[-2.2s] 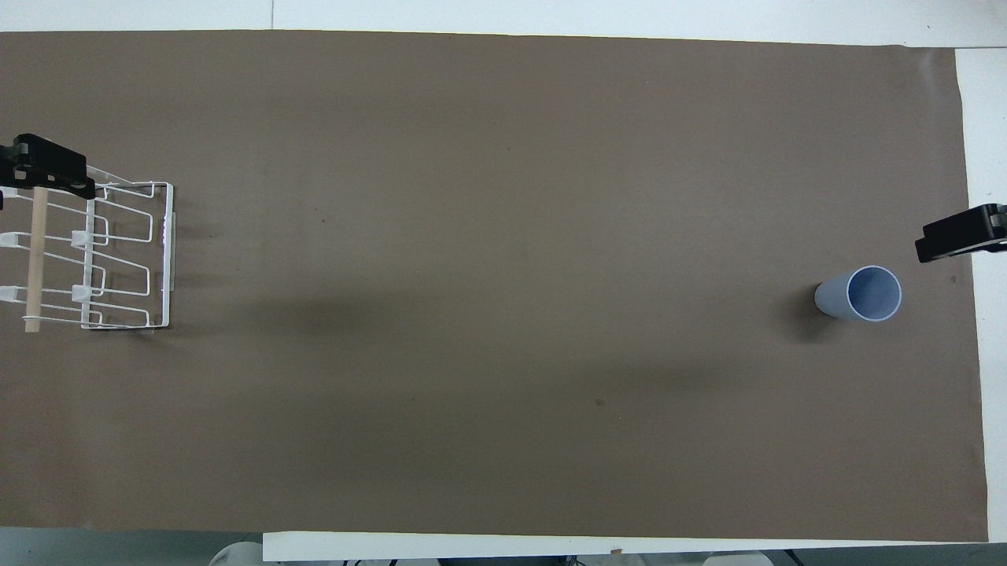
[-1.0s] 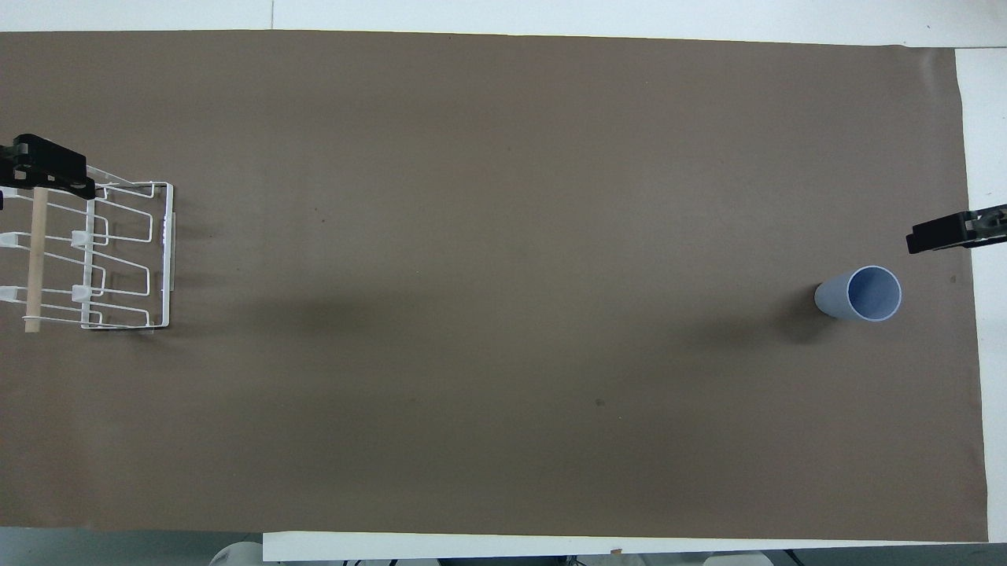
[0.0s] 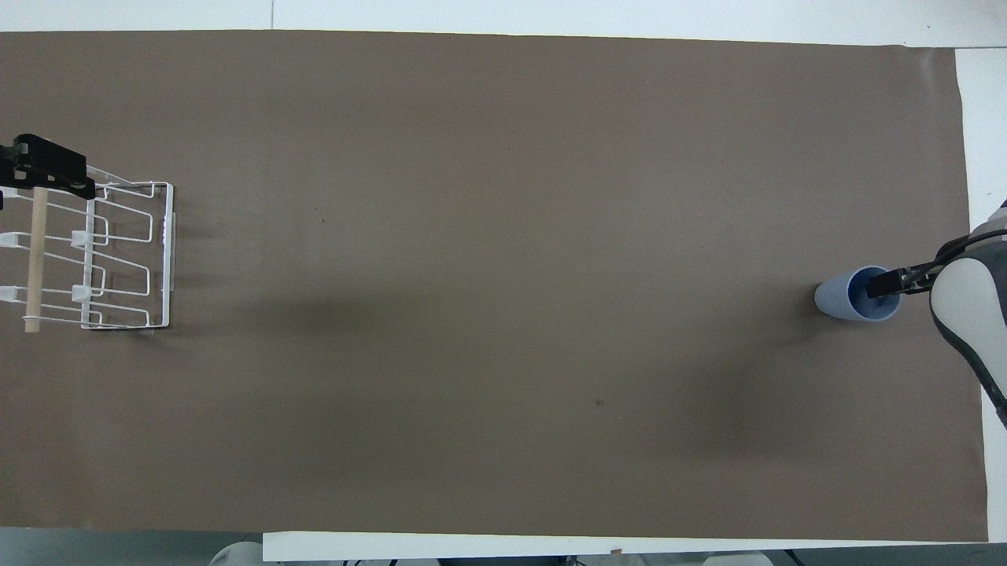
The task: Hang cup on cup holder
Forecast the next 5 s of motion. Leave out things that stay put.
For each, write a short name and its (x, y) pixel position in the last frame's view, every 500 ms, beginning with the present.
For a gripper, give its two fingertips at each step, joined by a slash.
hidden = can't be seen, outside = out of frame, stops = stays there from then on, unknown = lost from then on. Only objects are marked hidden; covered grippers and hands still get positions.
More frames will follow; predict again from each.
light blue cup: (859, 294) (859, 294) (857, 297) (796, 279) (629, 275) (484, 280) (444, 282) (403, 283) stops
robot's left gripper: (82, 188)/outside (82, 188)/outside (82, 188)/outside (80, 188)/outside (78, 209)/outside (180, 221)/(109, 263) (188, 221)/(118, 266) (188, 221)/(118, 266) (187, 233)/(112, 277) (183, 236)/(116, 295) (265, 236)/(237, 329)
robot's right gripper: (923, 284)/(869, 291) (901, 289)/(859, 296) (876, 295)/(870, 296) (856, 281)/(853, 281) (617, 284)/(615, 284) (447, 292)/(445, 291) (417, 302)/(415, 301) stops

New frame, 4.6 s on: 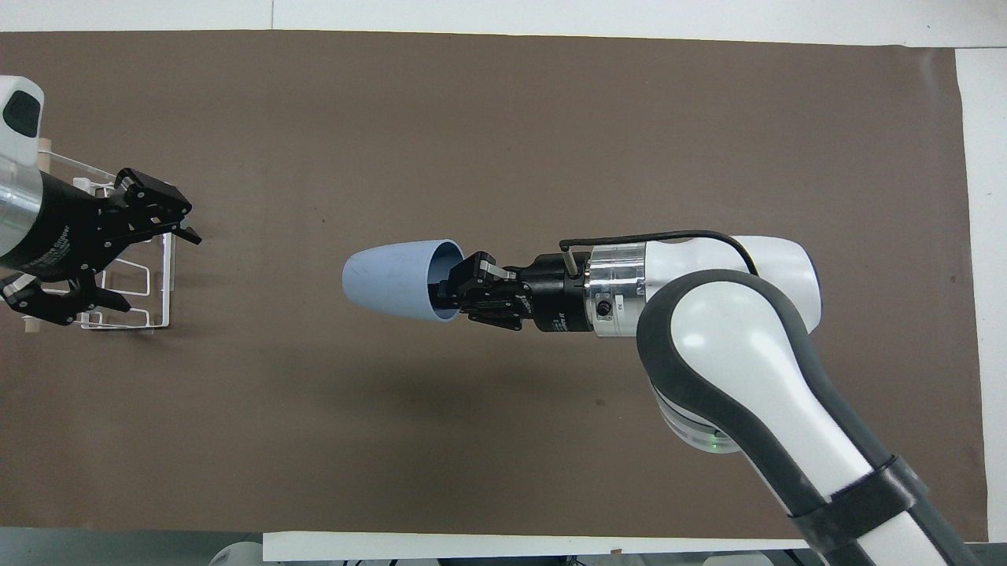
light blue cup: (404, 280) (407, 283) (410, 286) (411, 290) (416, 292) (423, 294) (384, 277) (280, 269) (156, 220) (69, 169) (44, 153)
robot's left gripper: (200, 240)/(138, 308) (290, 233)/(271, 328) (372, 246)/(367, 337) (392, 241)/(394, 326) (418, 256)/(415, 323) (427, 259)/(422, 327) (410, 243)/(405, 309) (286, 231)/(262, 288) (155, 211)/(109, 255) (69, 144)/(31, 194) (50, 130)/(24, 181)
robot's right gripper: (421, 299)/(420, 297) (423, 302)/(422, 300) (425, 305)/(424, 303) (428, 308)/(426, 307) (430, 311)/(428, 309) (442, 306)/(430, 293) (544, 279)/(503, 253) (728, 240)/(674, 226) (912, 236)/(831, 233) (984, 250)/(888, 257) (971, 254)/(878, 263)

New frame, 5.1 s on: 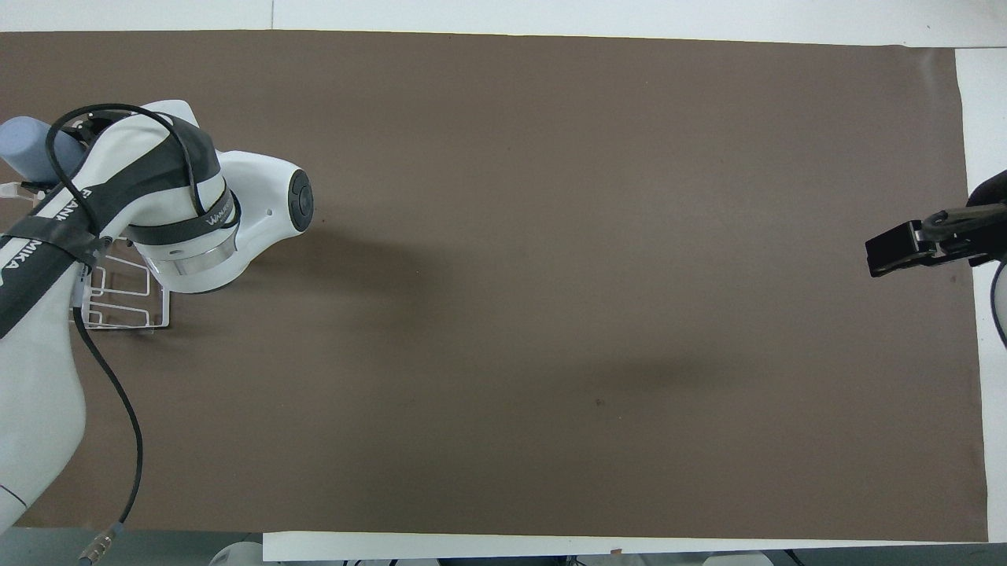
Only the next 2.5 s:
light blue cup: (42, 152) (52, 159) hidden (113, 198) stops
robot's left gripper: (48, 133)/(23, 184) (58, 132)/(30, 192) (76, 151)/(52, 212) (89, 158)/(37, 214) (128, 183)/(53, 223) (111, 227)/(20, 230)

